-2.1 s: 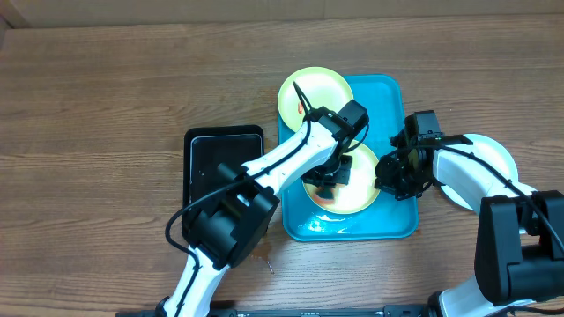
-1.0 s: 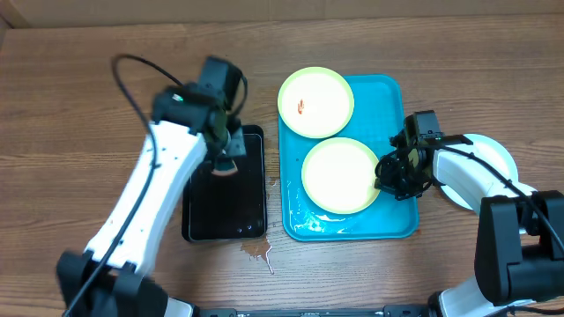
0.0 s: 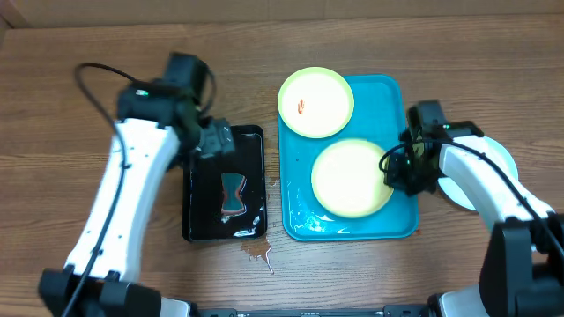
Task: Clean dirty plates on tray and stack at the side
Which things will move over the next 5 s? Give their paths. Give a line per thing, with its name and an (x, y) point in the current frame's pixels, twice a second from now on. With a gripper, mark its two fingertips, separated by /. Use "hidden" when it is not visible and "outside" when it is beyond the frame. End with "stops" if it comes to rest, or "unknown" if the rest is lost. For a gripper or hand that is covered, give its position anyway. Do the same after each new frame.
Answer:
yellow plate: (352, 178) (290, 169) (240, 161) (235, 158) stops
robot's left gripper: (177, 163)/(223, 148) (129, 154)/(177, 132) stops
robot's right gripper: (392, 188)/(392, 188) (324, 149)/(324, 149) (289, 146)/(289, 146) (286, 146)/(286, 146) (280, 152)/(280, 152) stops

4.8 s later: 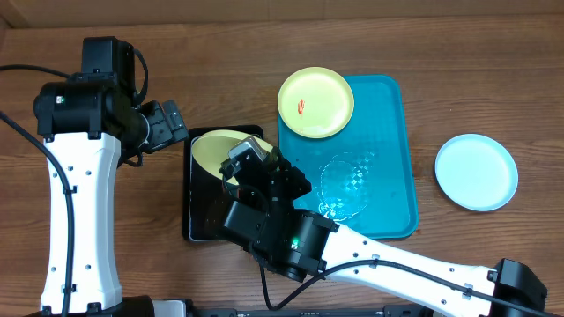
yellow plate: (233, 158) (233, 158) (252, 142) (391, 126) (493, 130) (477, 159) (477, 162) stops
yellow plate: (316, 102) (316, 102) (316, 102) (316, 102) (316, 102) (316, 102) (316, 102) (316, 102) (323, 102) (337, 125) (339, 161)
robot's right gripper: (280, 151)/(280, 151) (280, 151)/(280, 151) (298, 141)/(298, 141) (437, 115)/(437, 115) (510, 186)/(510, 186) (487, 179)/(494, 189) (380, 112)/(399, 113) (351, 99)/(371, 99) (356, 110)/(356, 110) (387, 124)/(387, 124) (371, 176)/(372, 176)

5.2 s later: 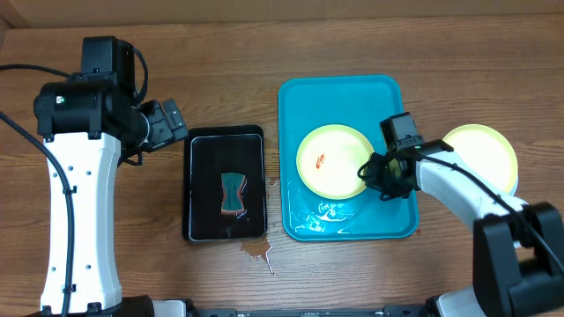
green and orange sponge: (233, 194) (233, 194) (233, 196) (231, 192) (227, 193) (225, 184) (224, 169) (238, 147) (301, 136) (321, 169) (308, 165)
robot's left gripper: (129, 153)/(177, 131) (195, 156)/(229, 149) (224, 191)/(242, 189) (231, 196)/(231, 196) (225, 174)/(225, 174) (223, 200)/(223, 200) (224, 146)/(224, 146) (229, 143)/(229, 142) (307, 128)/(307, 128) (324, 164)/(325, 164) (307, 157)/(307, 157)
robot's right gripper: (370, 181)/(377, 184) (384, 159)/(396, 162) (384, 160)/(396, 164) (384, 163)/(396, 166) (391, 166)/(404, 169) (379, 170)/(393, 174) (375, 166)/(390, 171) (373, 169)/(376, 170) (374, 172)/(374, 172) stops

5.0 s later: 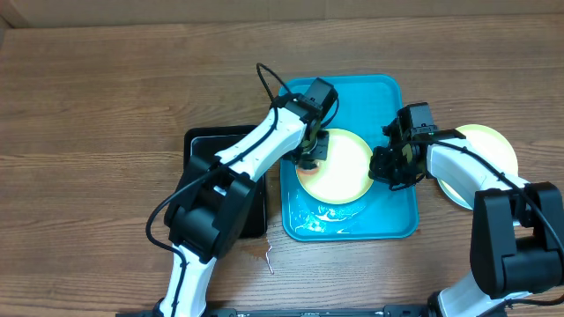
yellow plate: (335, 166) (336, 169) (335, 170) (334, 170) (333, 170) (333, 170) (340, 173) (287, 151) (257, 152) (242, 148) (239, 148)
green and orange sponge: (308, 165) (339, 177) (337, 177) (313, 168) (287, 166) (250, 192) (236, 194) stops
robot's left gripper: (311, 155)/(311, 155) (361, 178)/(361, 178) (322, 177)/(322, 177) (301, 173)/(301, 173) (271, 142)/(271, 142) (235, 183)/(238, 183) (206, 186)/(242, 179) (137, 162)/(181, 138) (132, 169)/(176, 144) stops
robot's right gripper: (373, 176)/(373, 176) (374, 177)/(374, 177) (374, 177)/(374, 177) (372, 177)/(372, 177) (372, 177)/(372, 178) (372, 177)/(372, 177) (378, 181)/(379, 181) (348, 133)/(349, 133) (296, 139)/(296, 139) (278, 143)/(278, 143) (274, 147)/(274, 147)

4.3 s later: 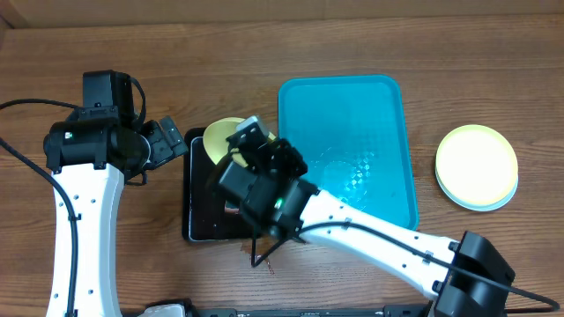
yellow plate: (243, 148) (240, 148) (237, 149) (235, 148) (244, 139) (294, 124) (471, 103) (475, 145) (478, 171) stops
robot's right gripper: (282, 142)/(283, 141) (274, 146)/(274, 146) (274, 147)/(274, 147) (272, 145)/(272, 145) (281, 136)/(281, 136) (322, 111)/(322, 111) (501, 145)/(501, 145) (495, 197)/(500, 207) (481, 168)/(490, 184) (381, 188)/(419, 174) (381, 178)/(421, 160)

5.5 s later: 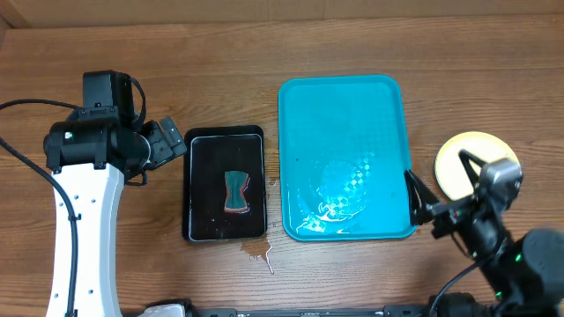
robot's left gripper: (132, 170)/(176, 144) (132, 170)/(176, 144) (132, 170)/(176, 144) (132, 170)/(176, 144) (131, 168)/(175, 143) (122, 149)/(170, 133) (130, 176)/(181, 173) (152, 181)/(197, 178) (160, 189)/(203, 185) stops
robot's right gripper: (408, 172)/(458, 155) (401, 184)/(449, 168) (395, 185)/(440, 171) stops

